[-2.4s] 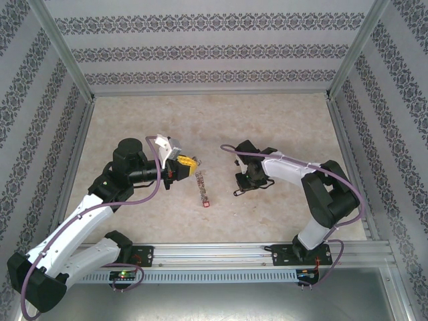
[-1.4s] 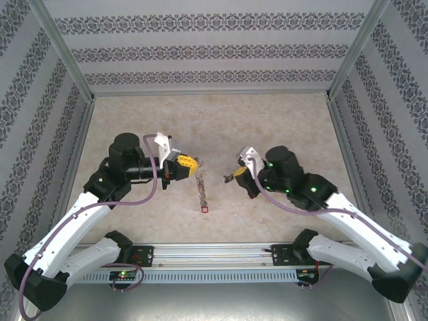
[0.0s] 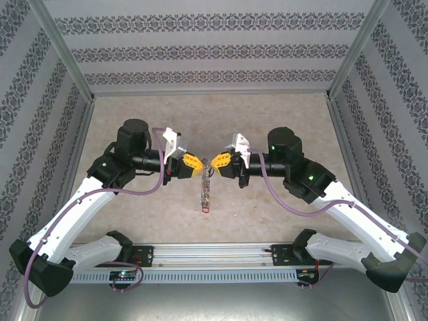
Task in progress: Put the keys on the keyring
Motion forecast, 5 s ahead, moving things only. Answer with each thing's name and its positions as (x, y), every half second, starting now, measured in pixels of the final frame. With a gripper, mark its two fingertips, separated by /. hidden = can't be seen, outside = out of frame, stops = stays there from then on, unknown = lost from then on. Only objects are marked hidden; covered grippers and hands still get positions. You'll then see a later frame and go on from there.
robot's right gripper: (212, 165)/(212, 165) (208, 167)/(209, 166) (209, 166)/(209, 165) (208, 165)/(208, 165) (208, 166)/(208, 165) (209, 165)/(209, 164) (209, 164)/(209, 164) (208, 164)/(208, 164) (207, 166)/(207, 166) (205, 169)/(205, 168) (205, 172)/(205, 172)

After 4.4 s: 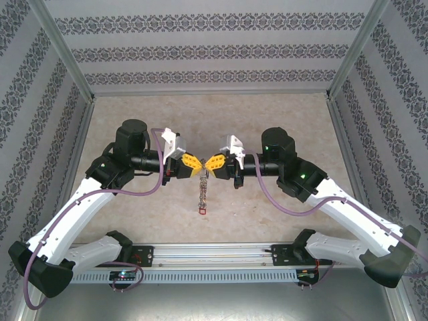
robot's left gripper: (201, 167)/(201, 167) (202, 168)/(202, 169) (202, 167)/(202, 167) (203, 164)/(203, 164) (200, 160)/(200, 160) (198, 162)/(198, 162) (198, 162)/(198, 162) (198, 162)/(198, 162) (198, 161)/(198, 162) (194, 152)/(196, 165) (205, 157)/(207, 168)
robot's right gripper: (205, 168)/(205, 167) (205, 171)/(205, 171) (206, 172)/(206, 171) (208, 177)/(210, 169) (219, 162)/(222, 155) (204, 169)/(205, 165) (201, 166)/(202, 161) (200, 166)/(202, 159) (200, 164)/(200, 163) (209, 161)/(210, 160) (212, 163)/(212, 162)

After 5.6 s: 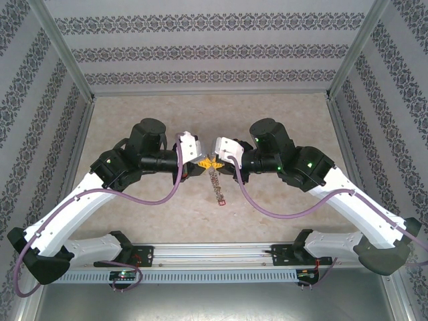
large metal keyring with red tab: (215, 180) (214, 182) (213, 187) (213, 183) (210, 182) (207, 182) (209, 180) (213, 183) (209, 184) (210, 188) (213, 174)
robot's left gripper: (211, 165)/(211, 165) (211, 163)/(211, 167) (212, 165)/(212, 165) (211, 168)/(211, 168) (210, 168)/(210, 168) (209, 162)/(209, 162) (211, 159)/(211, 159) (211, 162)/(211, 162) (209, 162)/(209, 162) (209, 162)/(209, 163) (203, 150)/(206, 163)
robot's right gripper: (213, 164)/(213, 164) (213, 165)/(214, 164) (214, 165)/(214, 164) (217, 171)/(218, 164) (217, 169)/(217, 168) (212, 167)/(213, 166) (210, 171)/(212, 165) (216, 163)/(218, 157) (212, 170)/(214, 163) (211, 166)/(211, 165) (216, 162)/(216, 161)

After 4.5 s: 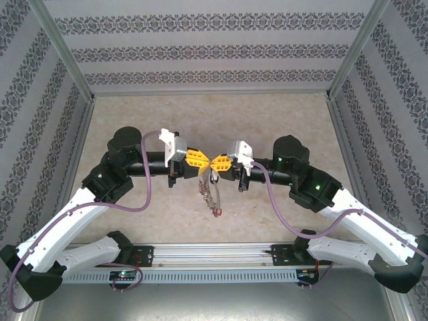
large metal keyring with red tab: (210, 188) (213, 174) (215, 183) (215, 182) (215, 180) (215, 183) (213, 180) (205, 177) (208, 175) (218, 179) (216, 183)
key with black tag: (214, 177) (220, 171) (223, 172) (223, 171) (221, 170) (219, 168) (220, 167) (218, 163) (217, 161) (219, 165) (218, 170)
robot's left gripper: (208, 162)/(209, 164) (203, 151)/(206, 163) (212, 155)/(214, 165) (213, 159)/(214, 162) (214, 161)/(214, 161) (214, 163)/(214, 163) (215, 160)/(215, 160) (215, 150)/(215, 150) (217, 149)/(217, 150) (215, 156)/(215, 156) (213, 161)/(213, 161)
robot's right gripper: (211, 166)/(212, 165) (216, 162)/(216, 162) (217, 163)/(217, 162) (217, 162)/(217, 161) (219, 167)/(223, 156) (221, 169)/(223, 161) (221, 165)/(221, 164) (215, 157)/(216, 156) (215, 165)/(218, 158) (226, 163)/(229, 155) (218, 161)/(220, 155)

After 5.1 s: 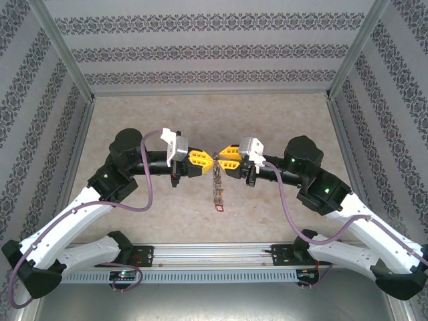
large metal keyring with red tab: (217, 183) (213, 188) (208, 187) (214, 184) stops
robot's left gripper: (213, 162)/(213, 162) (213, 164)/(213, 164) (213, 165)/(213, 165) (212, 165)/(212, 165) (213, 163)/(213, 163) (213, 162)/(213, 163) (206, 154)/(207, 167) (212, 160)/(213, 167) (213, 162)/(214, 166) (214, 165)/(214, 166) (216, 165)/(216, 165)
robot's right gripper: (218, 162)/(220, 155) (217, 165)/(219, 159) (217, 167)/(218, 162) (218, 170)/(218, 165) (215, 169)/(216, 165) (214, 167)/(215, 166) (215, 167)/(215, 167) (215, 168)/(215, 168) (215, 167)/(215, 167) (215, 170)/(216, 164) (221, 176)/(223, 166)

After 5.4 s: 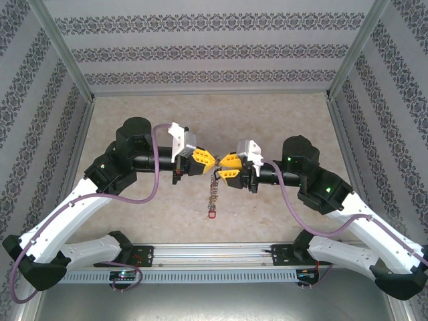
large metal keyring with red tab: (214, 186) (213, 180) (211, 181) (211, 173) (209, 177) (211, 179) (212, 178) (214, 177) (213, 178) (213, 181) (212, 183)
key with black tag: (217, 174) (216, 169) (219, 169) (217, 162) stops
robot's left gripper: (214, 162)/(214, 162) (213, 159)/(213, 159) (213, 156)/(213, 156) (213, 149)/(213, 149) (215, 150)/(215, 150) (212, 153)/(213, 164) (206, 149)/(209, 159) (208, 150)/(211, 158) (211, 153)/(212, 158) (213, 157)/(213, 157) (214, 156)/(214, 156)
robot's right gripper: (218, 173)/(220, 165) (215, 169)/(217, 161) (215, 161)/(216, 160) (212, 156)/(213, 153) (214, 155)/(215, 154) (216, 158)/(217, 157) (215, 159)/(216, 158) (215, 159)/(215, 159) (213, 158)/(214, 158) (214, 159)/(214, 159) (216, 162)/(216, 160)

